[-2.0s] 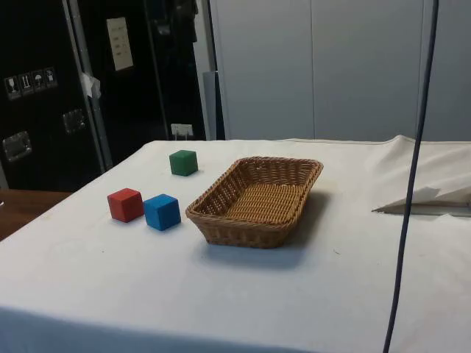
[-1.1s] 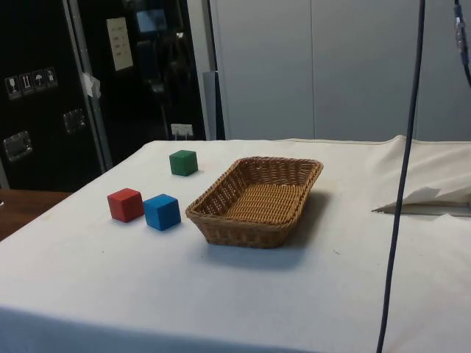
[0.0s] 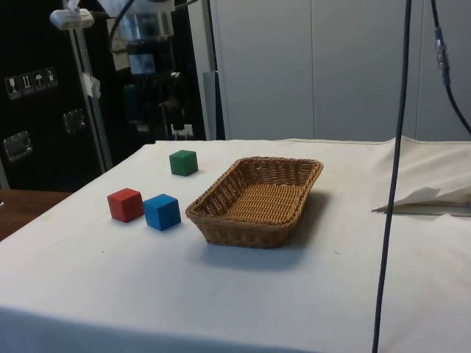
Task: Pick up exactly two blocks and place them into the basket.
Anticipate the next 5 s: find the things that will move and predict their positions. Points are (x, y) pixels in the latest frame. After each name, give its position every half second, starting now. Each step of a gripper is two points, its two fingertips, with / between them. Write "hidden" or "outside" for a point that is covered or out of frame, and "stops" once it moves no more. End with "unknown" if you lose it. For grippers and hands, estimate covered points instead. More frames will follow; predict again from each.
blue block: (162, 213) (162, 213) (162, 213) (162, 213) (162, 213) (161, 211) (166, 191) (174, 169) (181, 149) (193, 147) (212, 163)
black robot gripper: (148, 141)/(178, 127) (141, 166)/(171, 151) (140, 189)/(171, 172) (142, 207)/(173, 190) (148, 213)/(171, 196) (150, 214)/(169, 196) (156, 195)/(173, 178) (165, 172)/(180, 157) (173, 152)/(187, 138) (186, 149)/(199, 135) (206, 165)/(218, 149)

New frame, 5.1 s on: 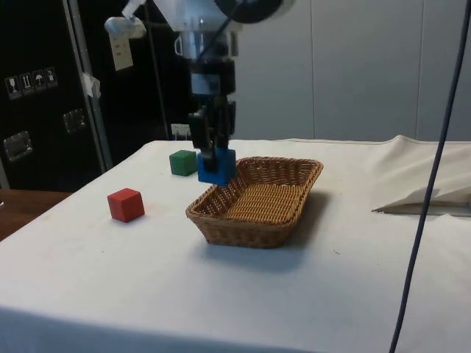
blue block: (216, 167) (237, 192) (235, 203) (233, 213) stops
black robot gripper: (210, 168)/(222, 153) (232, 196)/(242, 177) (230, 196)/(244, 178) (227, 197)/(245, 179) (208, 168)/(228, 153) (175, 161)/(198, 147) (146, 162)/(171, 147) (132, 167)/(158, 153) (127, 174)/(153, 159) (121, 181)/(147, 164) (115, 189)/(140, 171)

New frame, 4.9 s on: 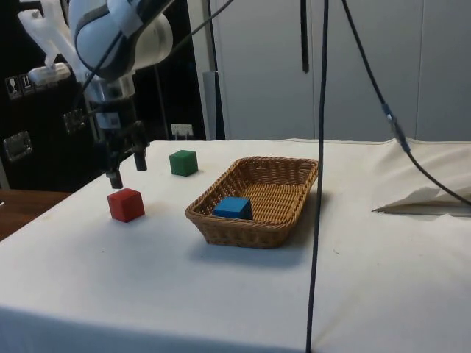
red block: (126, 205) (126, 205) (126, 205) (128, 201) (131, 196) (136, 179) (145, 154) (157, 133) (173, 125) (194, 131) (215, 137)
black robot gripper: (117, 186)/(142, 168) (107, 199)/(134, 182) (109, 207)/(136, 190) (114, 205)/(136, 188) (118, 203)/(136, 186) (125, 186)/(140, 170) (135, 160)/(149, 145) (146, 138)/(161, 124) (162, 130)/(177, 117) (184, 136)/(198, 123) (207, 143)/(219, 129)

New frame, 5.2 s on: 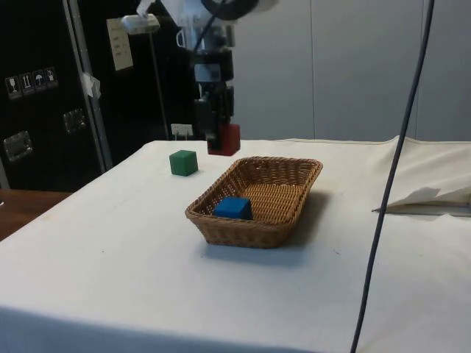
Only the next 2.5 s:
red block: (224, 140) (232, 161) (240, 183) (244, 191) stops
black robot gripper: (216, 146)/(227, 132) (230, 163)/(242, 148) (245, 181)/(257, 164) (240, 179)/(252, 162) (221, 165)/(235, 149) (202, 151)/(218, 136)

